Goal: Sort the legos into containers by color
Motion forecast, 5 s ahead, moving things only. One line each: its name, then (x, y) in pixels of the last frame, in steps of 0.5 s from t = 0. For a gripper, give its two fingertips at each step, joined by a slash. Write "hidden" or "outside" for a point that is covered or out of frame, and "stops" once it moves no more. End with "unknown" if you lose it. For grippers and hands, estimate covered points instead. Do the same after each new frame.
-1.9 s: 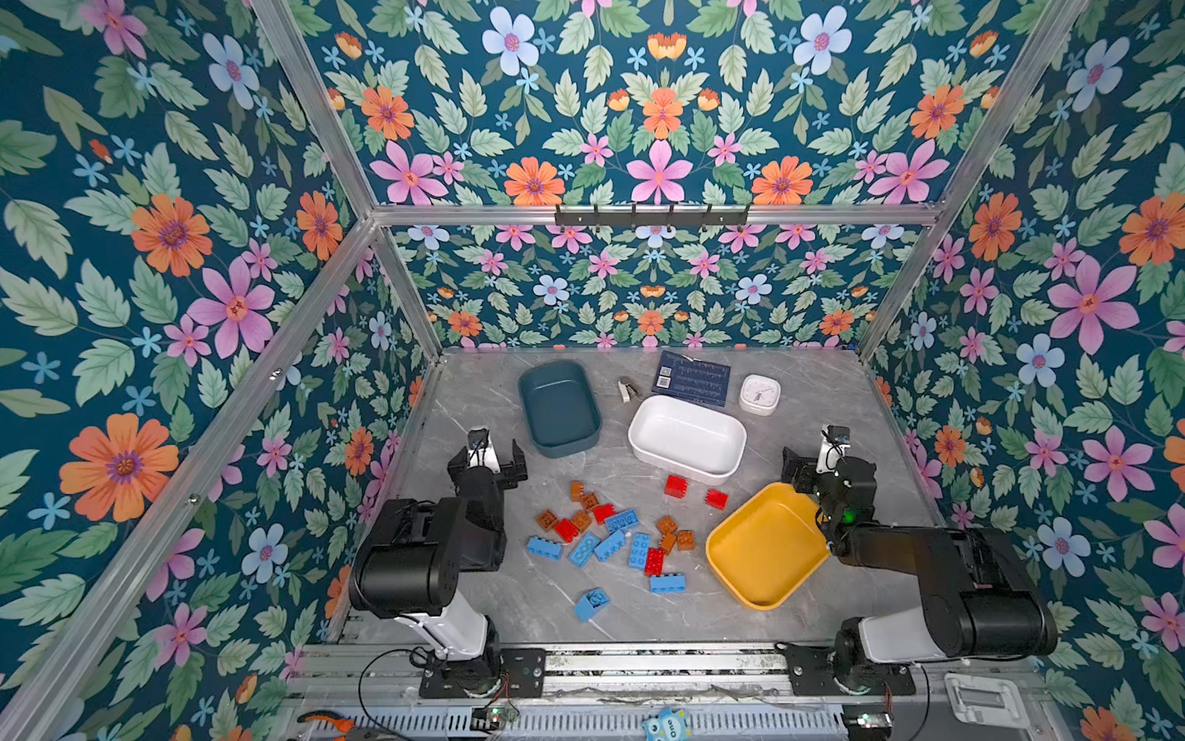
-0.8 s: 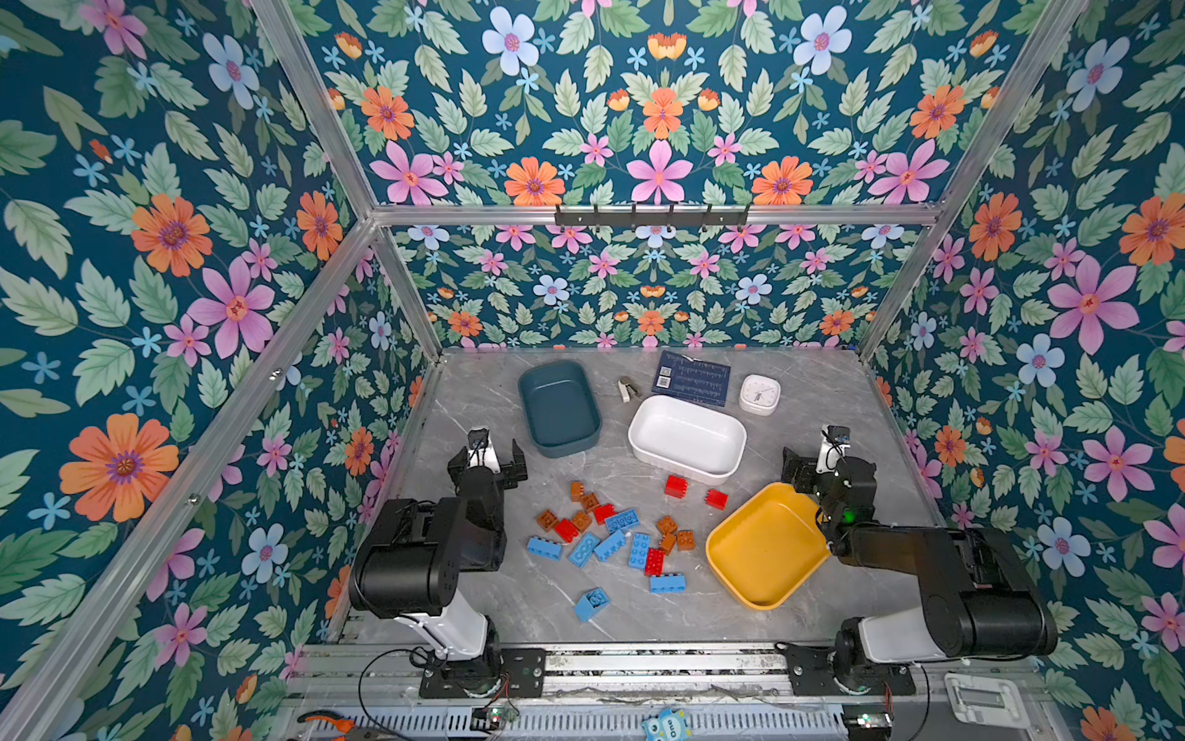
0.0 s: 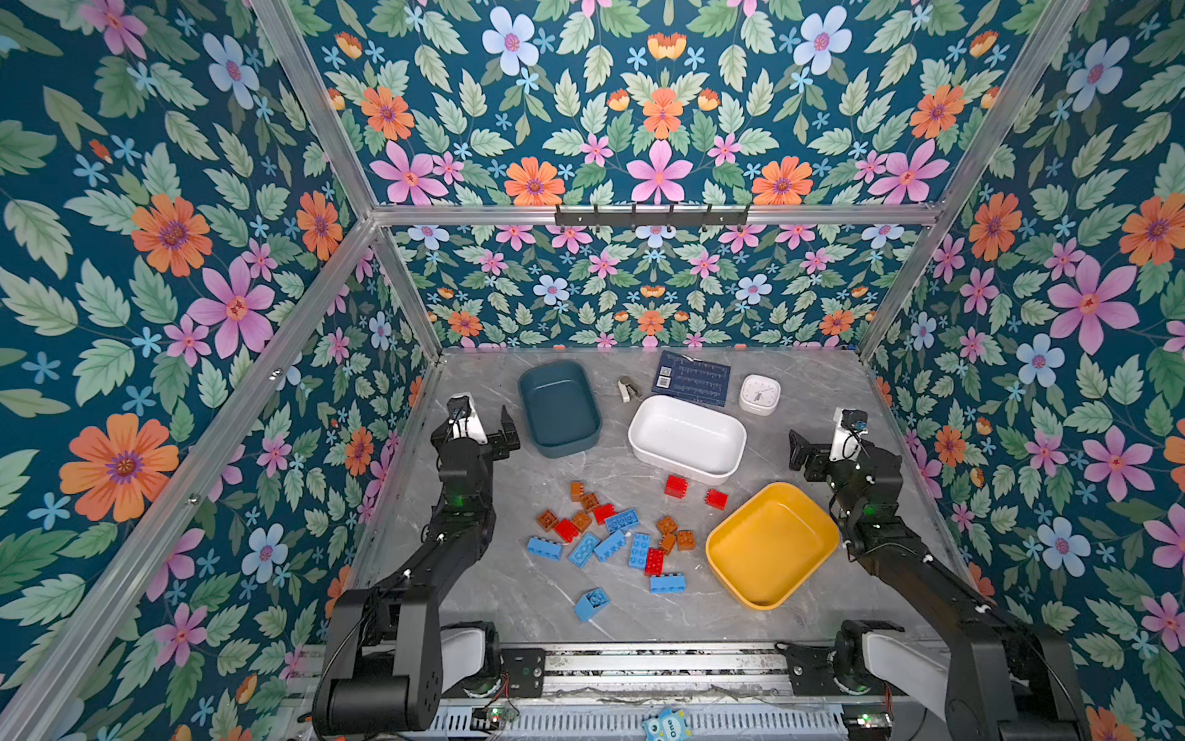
orange lego brick: (546, 519) (546, 519) (546, 519) hidden hidden hidden hidden hidden hidden hidden (544, 406)
robot's left gripper: (452, 418)/(500, 409) (475, 444)/(519, 428) (521, 482)/(561, 462) (527, 520)/(555, 503) (534, 527)/(554, 515) (539, 501)/(552, 494) (533, 414)/(546, 412) (523, 396)/(552, 393) (541, 422)/(580, 420) (562, 480)/(590, 478) (571, 489)/(581, 488)
robot's right gripper: (792, 432)/(838, 433) (784, 427)/(826, 426) (736, 455)/(769, 446) (725, 470)/(755, 462) (723, 476)/(752, 469) (723, 477)/(753, 470) (720, 468)/(748, 460) (720, 472)/(749, 467) (720, 473)/(749, 467) (721, 478)/(750, 473) (722, 483)/(751, 477)

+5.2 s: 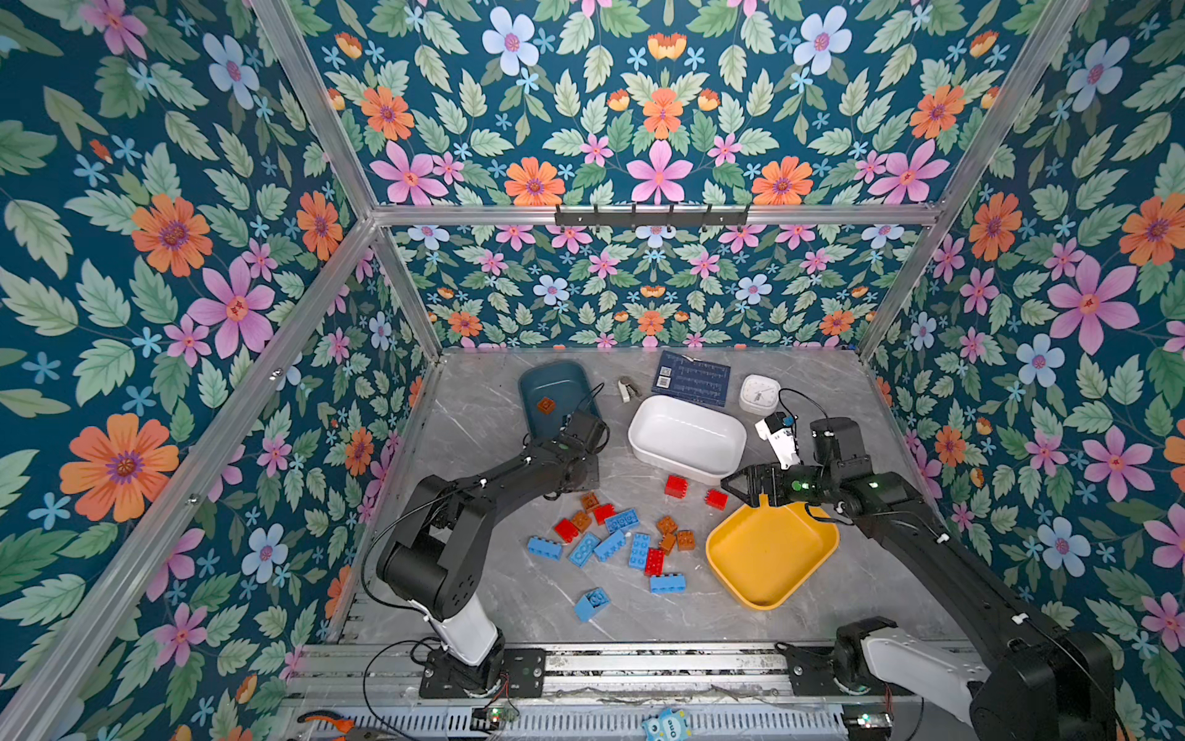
robot's left gripper: (572, 478)/(582, 477) (556, 403)/(565, 403) (532, 411)/(552, 412) (535, 421)/(573, 422) (535, 488)/(574, 487) (576, 497)/(606, 488) (580, 505)/(598, 499) (586, 469)/(599, 467) (550, 409)/(563, 408) (545, 416)/(569, 414) (538, 446)/(577, 441)
robot's right gripper: (722, 483)/(751, 478) (720, 475)/(749, 469) (720, 474)/(748, 469) (719, 474)/(748, 469) (717, 476)/(746, 471) (717, 479)/(744, 475) (717, 481)/(744, 476) (718, 478)/(745, 473) (714, 466)/(738, 461) stops

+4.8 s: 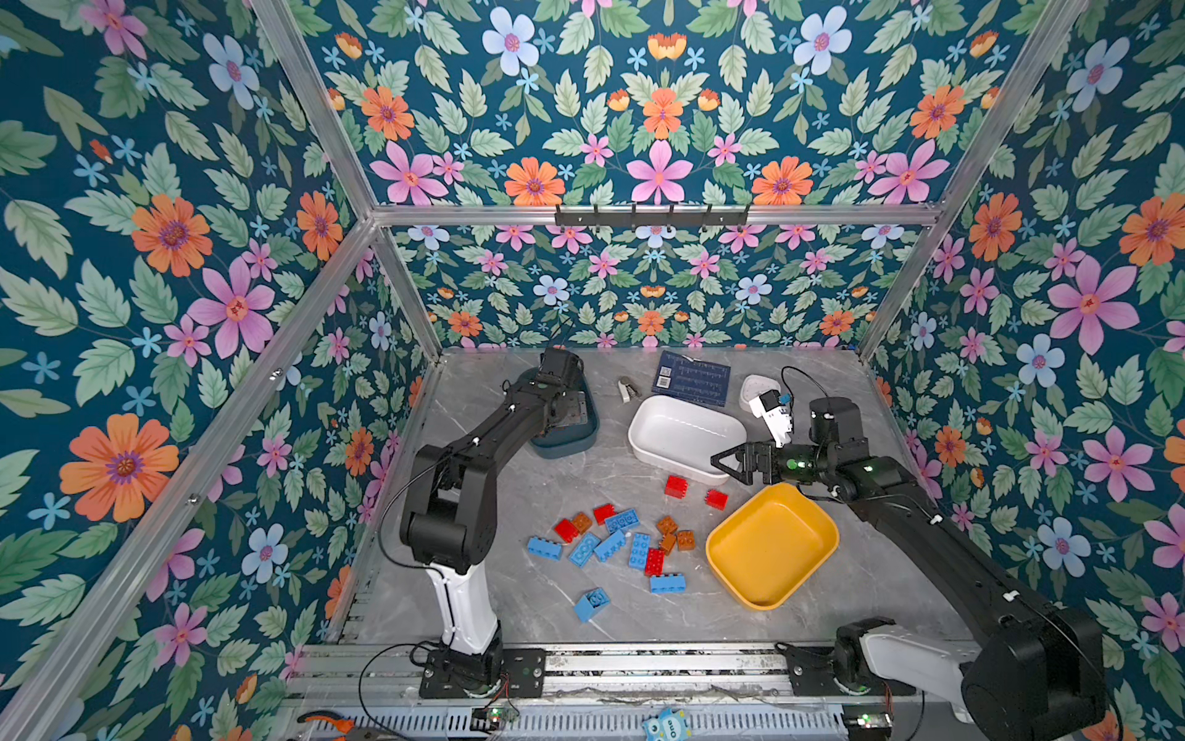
long blue lego brick: (544, 546) (544, 546) (544, 546) hidden hidden hidden (667, 428) stops
robot's left gripper: (539, 415)/(575, 411) (527, 501)/(565, 486) (530, 551)/(550, 530) (546, 545)/(552, 539) (571, 452)/(580, 448) (636, 413)/(646, 413) (640, 407)/(670, 410) (597, 446)/(633, 452) (552, 513)/(581, 508) (550, 532)/(573, 524) (552, 536)/(576, 527)

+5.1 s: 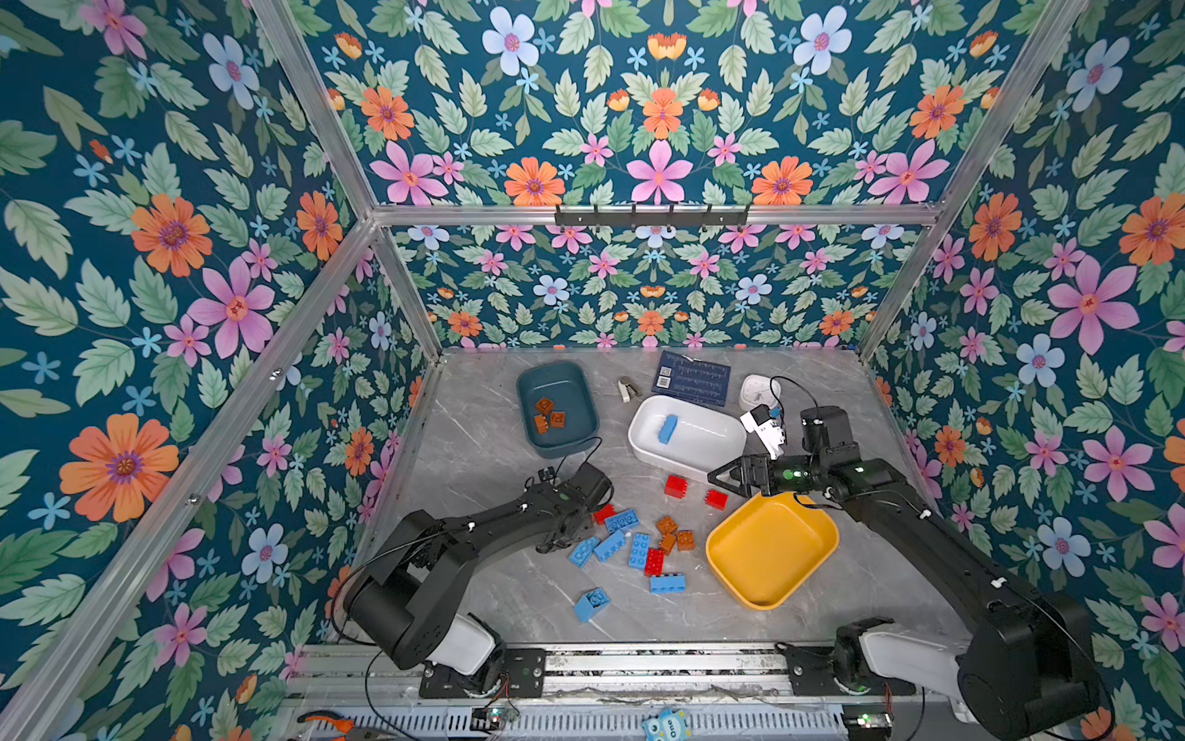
robot's left gripper: (553, 537)/(574, 529) (562, 509)/(575, 504) (580, 430)/(593, 429) (648, 436)/(661, 438) (717, 493)/(730, 496) (731, 517)/(745, 521) (714, 507)/(749, 518) (601, 508)/(637, 510) (566, 512)/(592, 505) (567, 521)/(586, 515) (572, 518)/(584, 515)
robot's right gripper: (709, 477)/(730, 474) (710, 477)/(731, 474) (711, 467)/(733, 463) (737, 460)/(761, 460) (751, 467)/(779, 471) (761, 466)/(792, 473) (759, 465)/(788, 472) (742, 474)/(767, 478) stops

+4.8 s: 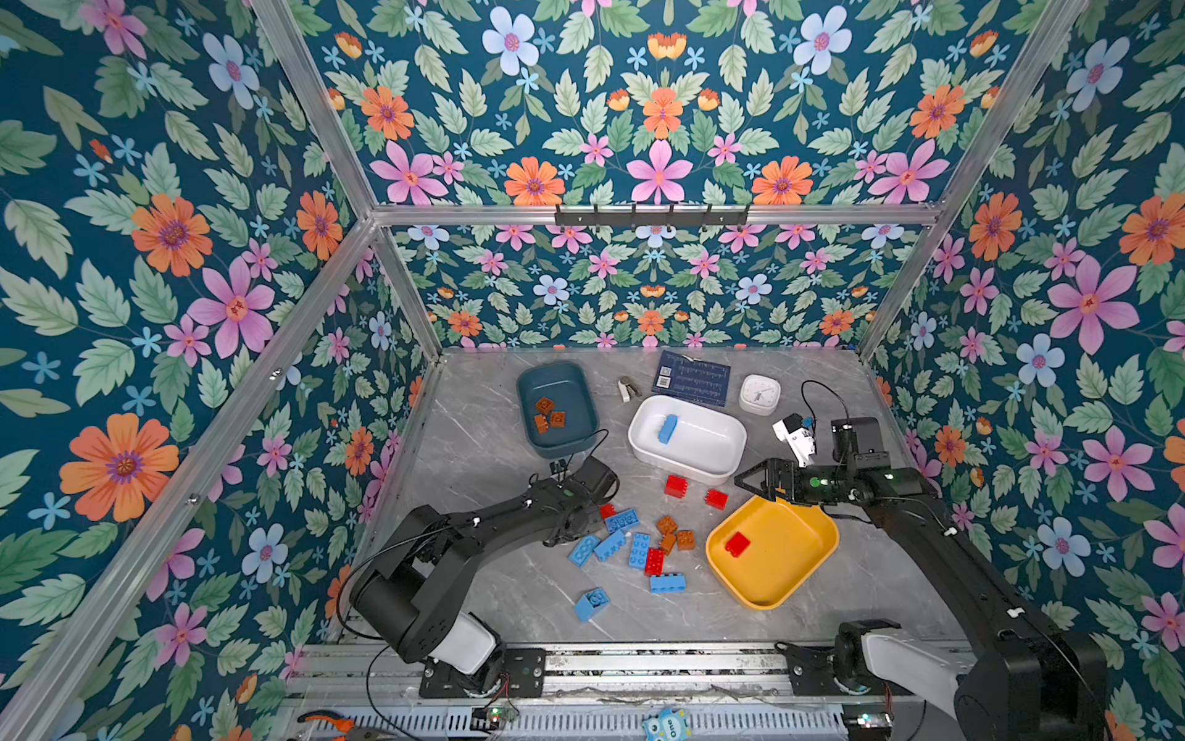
long blue lego brick: (583, 548) (583, 548) (583, 548) (583, 548) (583, 548) (583, 548) hidden hidden hidden hidden (646, 439)
robot's left gripper: (571, 526)/(582, 523) (573, 462)/(586, 460) (541, 403)/(553, 401) (545, 390)/(568, 388) (554, 417)/(590, 416) (559, 502)/(591, 505) (564, 556)/(589, 559) (570, 545)/(591, 549) (581, 522)/(593, 524) (637, 427)/(649, 430) (643, 418)/(669, 424)

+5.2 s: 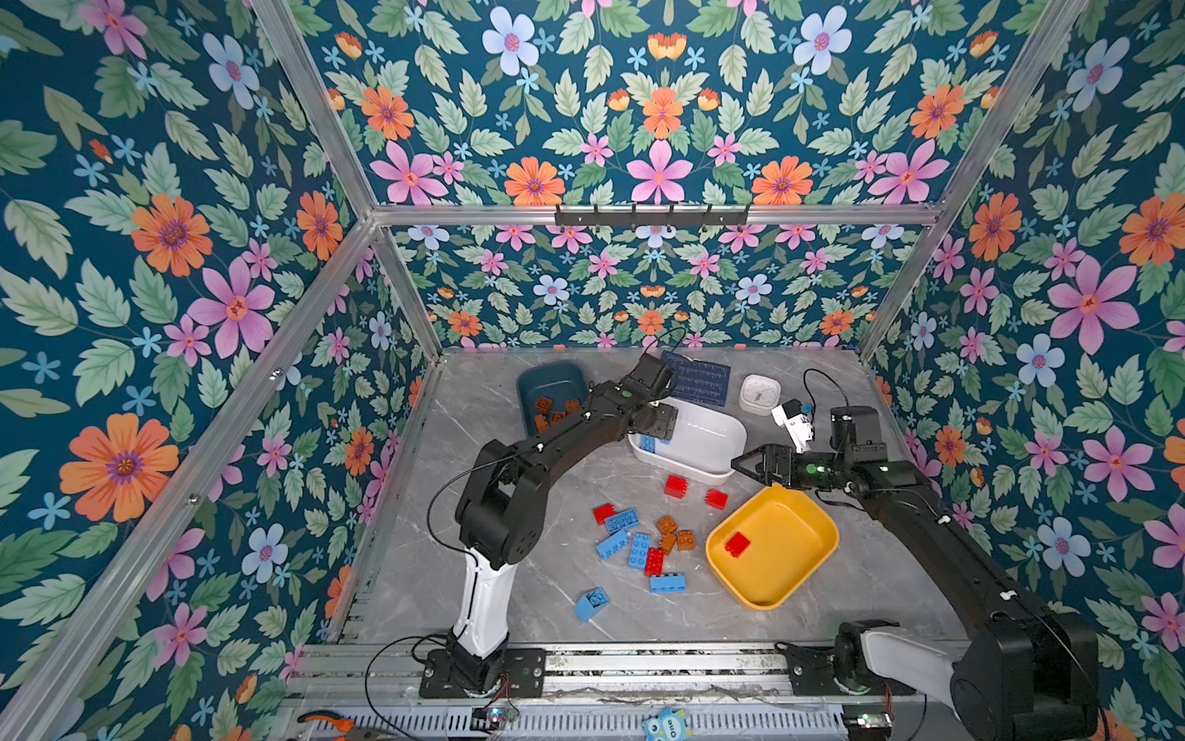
robot's left gripper: (636, 417)/(669, 425) (603, 485)/(639, 494) (587, 489)/(614, 503) (591, 500)/(616, 514) (588, 508)/(613, 524) (585, 492)/(613, 506) (599, 484)/(621, 504) (603, 489)/(614, 512) (602, 493)/(611, 517) (603, 491)/(613, 514) (605, 499)/(607, 503)

